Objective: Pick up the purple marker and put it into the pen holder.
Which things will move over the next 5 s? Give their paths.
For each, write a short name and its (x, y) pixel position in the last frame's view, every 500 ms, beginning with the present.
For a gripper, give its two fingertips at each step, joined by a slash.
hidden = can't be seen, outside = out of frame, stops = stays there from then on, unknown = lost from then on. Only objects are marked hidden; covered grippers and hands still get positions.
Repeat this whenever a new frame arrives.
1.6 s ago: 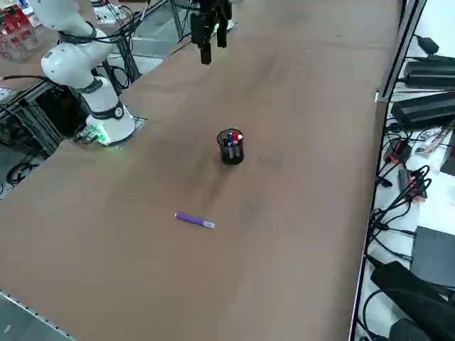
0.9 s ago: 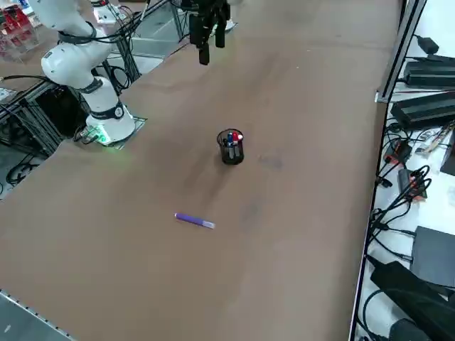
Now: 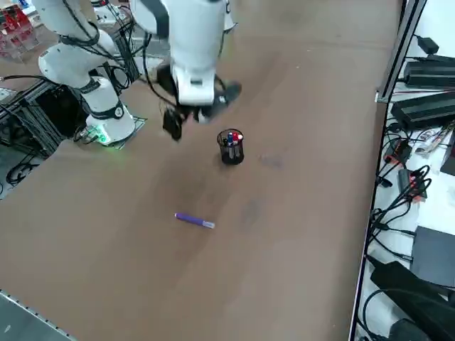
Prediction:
purple marker: (195, 220) (195, 220) (195, 220) (195, 220) (195, 220) (195, 220) (195, 220) (196, 219) (196, 218) (197, 196) (198, 174)
gripper: (175, 137)/(197, 118) (192, 185)/(211, 164) (194, 220)/(210, 197) (194, 230)/(209, 207) (199, 233)/(213, 211) (203, 234)/(215, 216) (207, 231)/(214, 220) (209, 229)/(213, 223) (210, 228)/(212, 224) (209, 225)/(212, 222) (213, 188)/(216, 184)

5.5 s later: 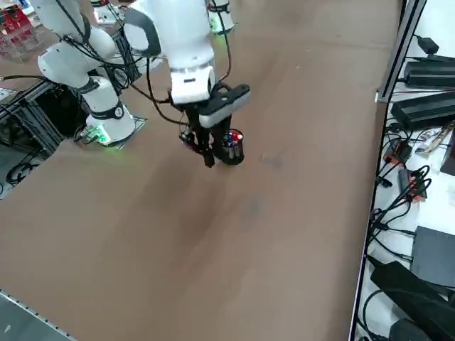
purple marker: (199, 152) (205, 141) (211, 130) (216, 121) (217, 117) (221, 117) (225, 119) (225, 121) (225, 126) (225, 135) (226, 146)
gripper: (212, 163)/(217, 160) (223, 145)/(227, 144) (215, 140)/(220, 140) (213, 124)/(218, 126) (213, 113)/(218, 115) (219, 108)/(224, 110) (219, 109)/(223, 111) (220, 111)/(224, 112) (220, 115)/(223, 117) (217, 117)/(225, 120) (212, 109)/(233, 119)

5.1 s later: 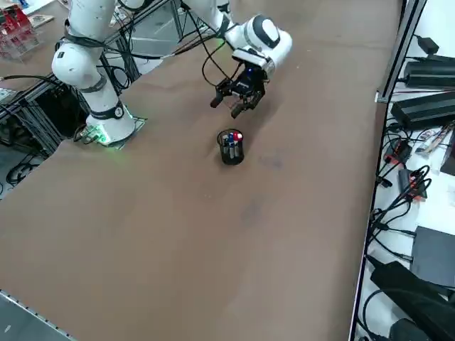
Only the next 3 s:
gripper: (212, 106)/(233, 117) (214, 82)/(235, 98) (215, 81)/(237, 98) (221, 82)/(243, 92) (226, 74)/(246, 69) (239, 68)/(252, 53) (228, 56)/(238, 40)

